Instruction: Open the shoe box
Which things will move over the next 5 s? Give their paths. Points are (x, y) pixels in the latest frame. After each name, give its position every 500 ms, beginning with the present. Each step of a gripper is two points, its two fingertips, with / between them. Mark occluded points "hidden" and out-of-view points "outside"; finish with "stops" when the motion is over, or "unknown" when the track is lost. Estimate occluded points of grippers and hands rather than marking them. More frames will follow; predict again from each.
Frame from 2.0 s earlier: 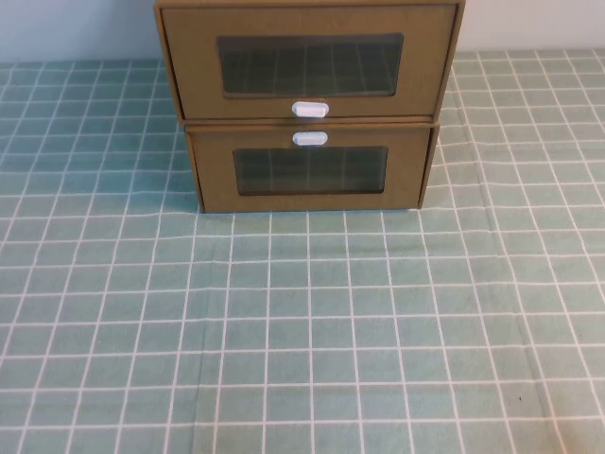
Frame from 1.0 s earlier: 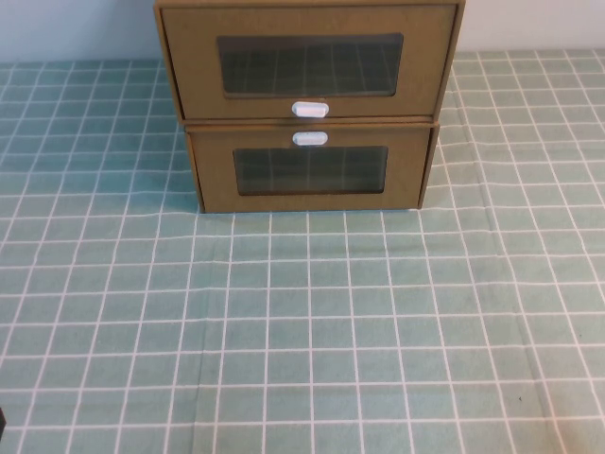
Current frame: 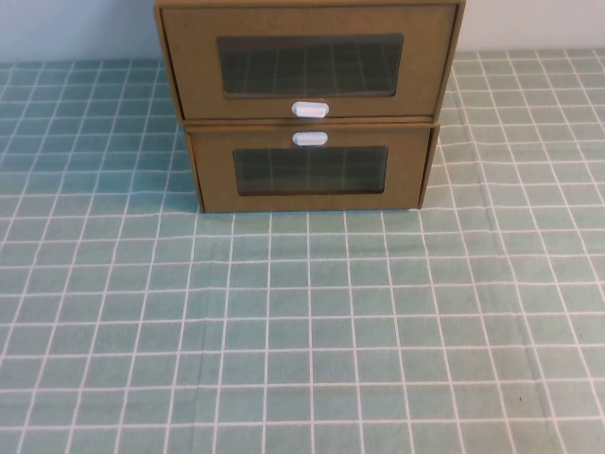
brown cardboard shoe box drawer: (310, 62) (310, 62) (310, 62) (310, 62) (310, 62) (310, 63) (311, 64) (312, 67) (313, 73) stops
right gripper: outside outside outside outside (420, 200)/(427, 189) (443, 211)/(445, 198) (388, 189)/(392, 173) (343, 169)/(349, 148) (313, 150)/(322, 122) (310, 138)/(317, 114) (312, 131)/(317, 115)

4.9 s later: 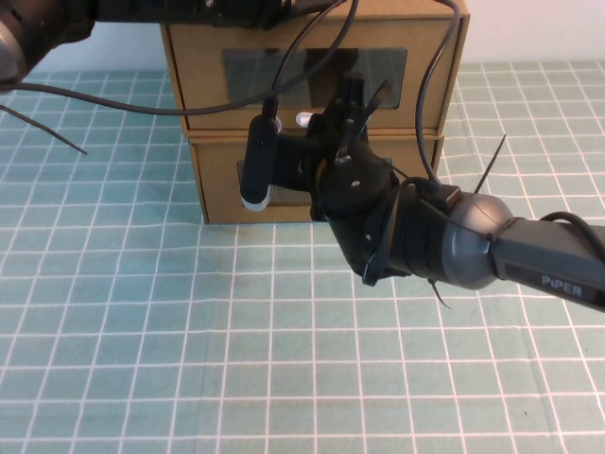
left gripper: (348, 3)/(348, 0) (350, 4)/(350, 0) (350, 4)/(350, 0) outside outside outside outside (311, 4)/(309, 0) (311, 3)/(309, 0) outside (312, 5)/(310, 0)
right gripper: (312, 131)/(317, 114) (314, 131)/(320, 116) (314, 135)/(320, 122) (306, 174)/(310, 160) (301, 188)/(305, 174) (302, 167)/(307, 149) (304, 145)/(309, 124) (308, 140)/(313, 119) (316, 157)/(321, 141) (306, 197)/(312, 184) (298, 128)/(306, 103)

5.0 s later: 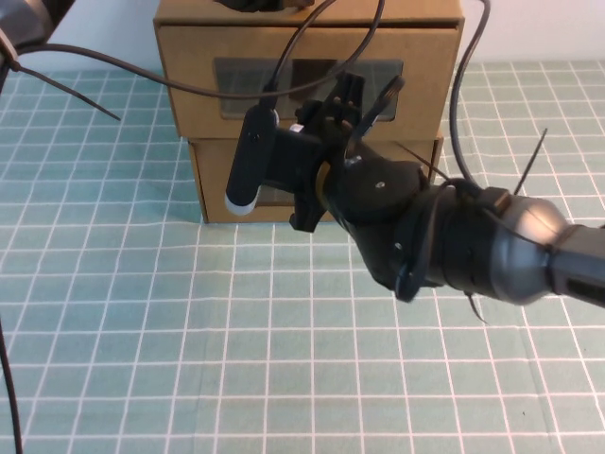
right gripper: (298, 128)/(306, 103) (302, 134)/(310, 114) (298, 161)/(305, 146) (298, 167)/(305, 152) (291, 159)/(298, 139) (288, 149)/(292, 128) (293, 142)/(297, 121) (298, 133)/(301, 113) (299, 127)/(302, 112) (299, 126)/(302, 114) (296, 137)/(300, 125)

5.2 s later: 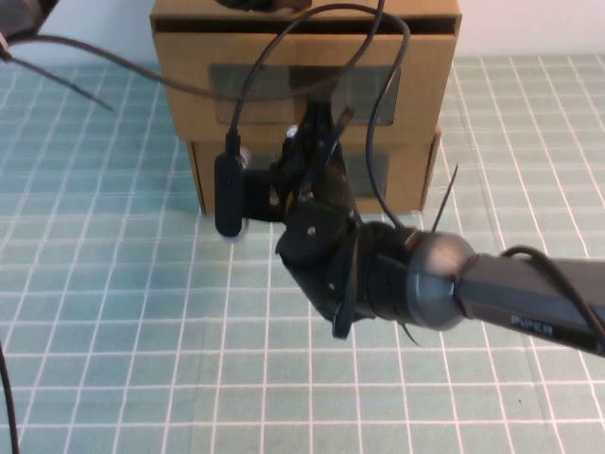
brown cardboard shoe box drawer: (303, 85) (306, 103) (313, 123) (311, 130) (305, 131) stops
left gripper: (310, 7)/(308, 0) (312, 1)/(310, 0) (313, 1)/(311, 0) outside outside outside (31, 332)/(19, 325) outside outside outside (30, 412)/(17, 408)
right gripper: (294, 145)/(300, 132) (296, 190)/(302, 178) (302, 238)/(308, 227) (346, 244)/(356, 225) (416, 229)/(434, 198) outside outside outside outside outside outside

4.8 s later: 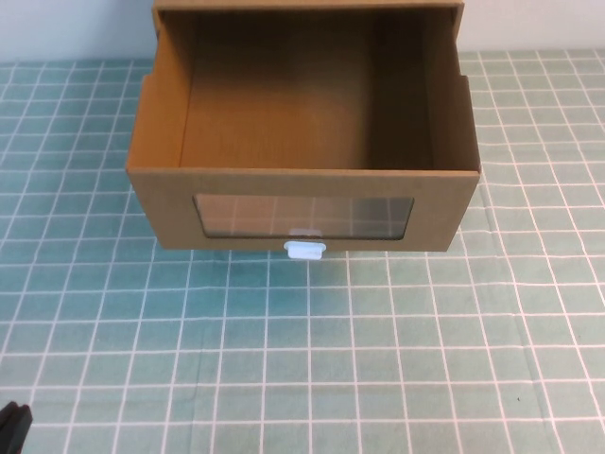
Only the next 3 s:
left gripper: (27, 407)/(13, 403) (33, 417)/(20, 413) stops

